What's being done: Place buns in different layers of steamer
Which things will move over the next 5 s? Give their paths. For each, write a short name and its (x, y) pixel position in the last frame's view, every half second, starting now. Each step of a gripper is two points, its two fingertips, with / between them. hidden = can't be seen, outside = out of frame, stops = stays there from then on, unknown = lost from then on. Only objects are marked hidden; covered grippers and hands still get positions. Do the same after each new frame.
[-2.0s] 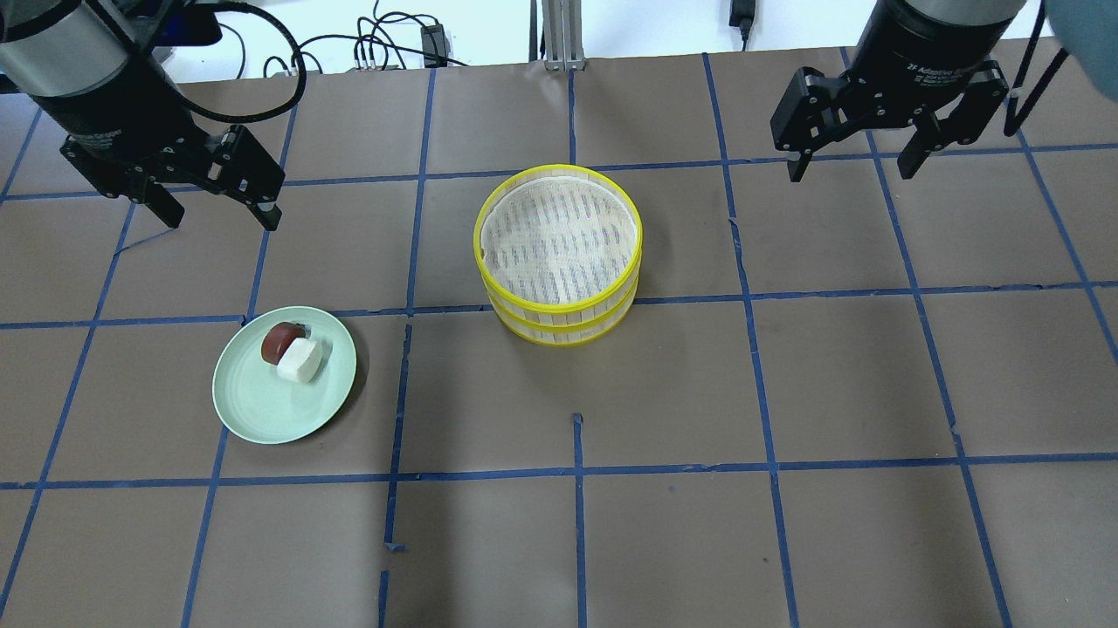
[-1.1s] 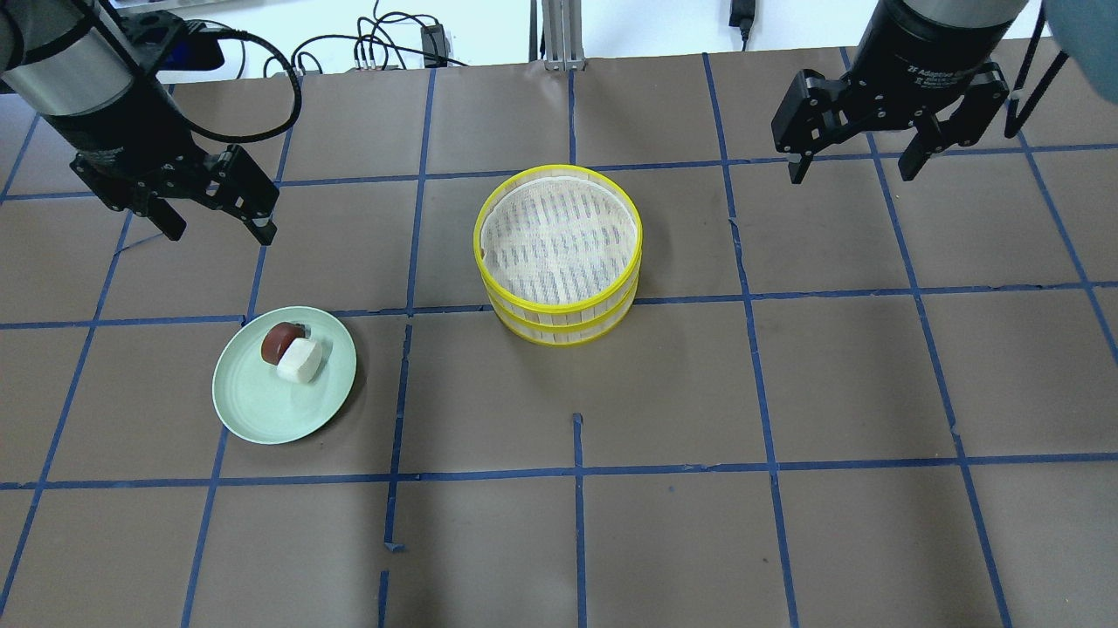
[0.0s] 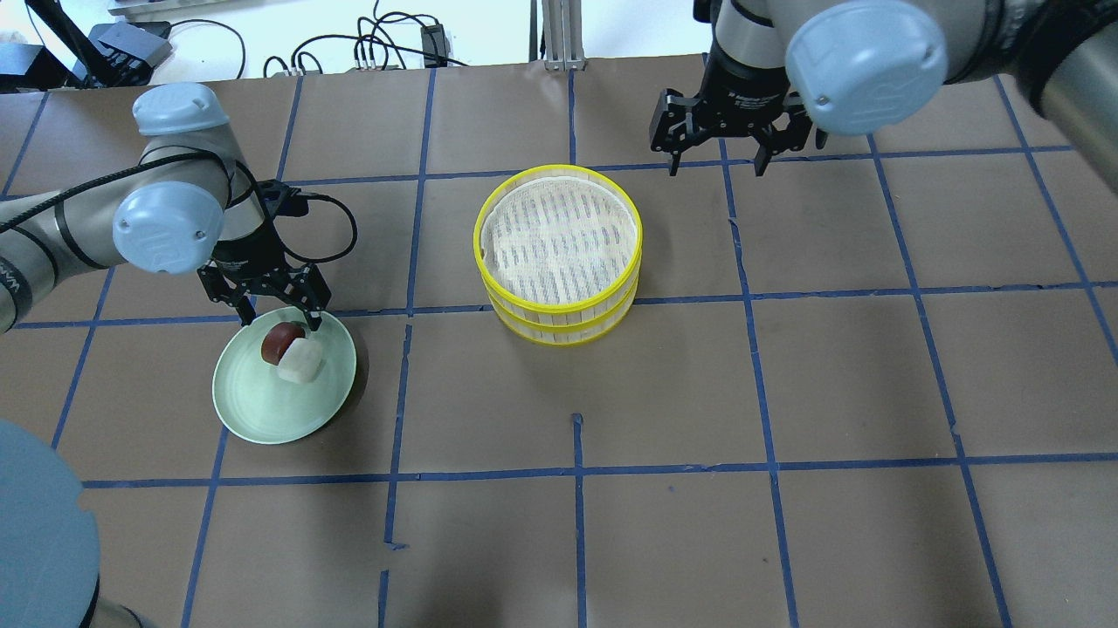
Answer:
white bun: (300, 359) (300, 359) (300, 360) (297, 363) hidden (342, 246) hidden hidden (580, 235) (580, 235) hidden
yellow-rimmed steamer tray: (559, 246) (559, 246) (561, 247) (570, 249) (590, 234) (759, 196) (806, 196) (820, 201) (816, 201) (726, 205) (583, 220)
robot's left gripper: (261, 332)/(321, 336) (263, 357)/(324, 358) (269, 377)/(331, 375) (281, 380)/(328, 378) (292, 353)/(301, 352) (313, 277)/(320, 277) (462, 236)/(468, 235) (518, 239)/(542, 231) (451, 224)/(514, 211) (306, 264)/(366, 263) (259, 315)/(315, 317)
robot's right gripper: (650, 174)/(724, 176) (618, 206)/(682, 208) (630, 231)/(670, 231) (650, 243)/(657, 243) (706, 212)/(713, 212) (856, 178)/(863, 178) (907, 181)/(914, 181) (909, 189)/(916, 188) (902, 187)/(909, 187) (766, 196)/(773, 196) (660, 229)/(666, 230)

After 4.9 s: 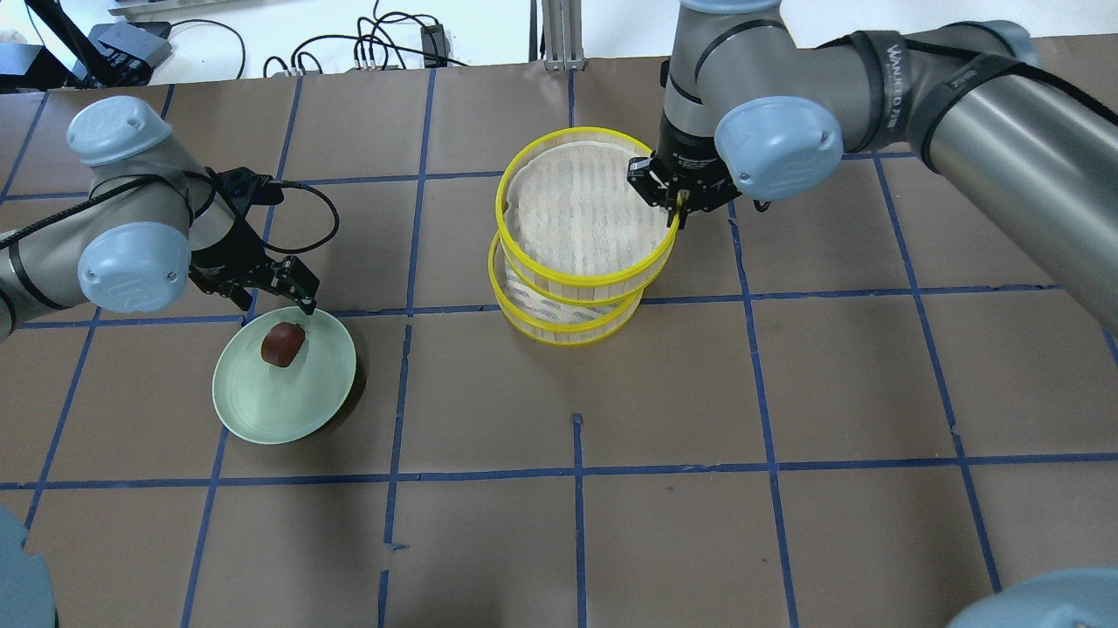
brown bun: (283, 344) (283, 344) (285, 329) (293, 280) (304, 238) (336, 207) (398, 181) (494, 190) (536, 199) (543, 208) (552, 208)
yellow-rimmed steamer tray: (587, 216) (575, 229) (566, 238) (565, 242) stops
robot's left gripper: (257, 305)/(315, 308) (266, 327)/(317, 330) (268, 336)/(298, 338) (268, 285)/(276, 286) (308, 226)/(316, 227) (316, 187)/(325, 187) (400, 170)/(406, 170) (510, 186)/(516, 185) (508, 194)/(552, 187) (490, 197)/(558, 188) (388, 181)/(458, 190)
robot's right gripper: (675, 221)/(681, 222) (648, 236)/(654, 237) (652, 242)/(658, 243) (650, 242)/(656, 242) (644, 247)/(650, 247) (641, 250)/(654, 251) (670, 201)/(738, 207) (771, 169)/(861, 172) (791, 154)/(888, 154) stops

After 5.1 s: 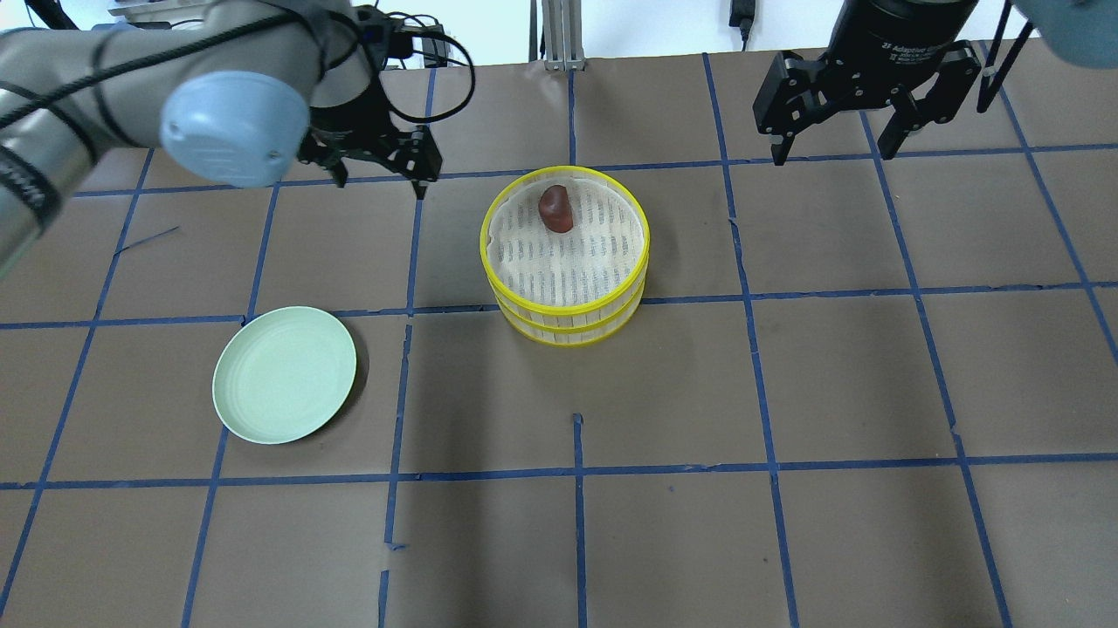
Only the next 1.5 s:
robot's left gripper: (336, 186)/(409, 195) (205, 212)/(290, 216) (207, 217)/(295, 219) (237, 221)/(322, 226)

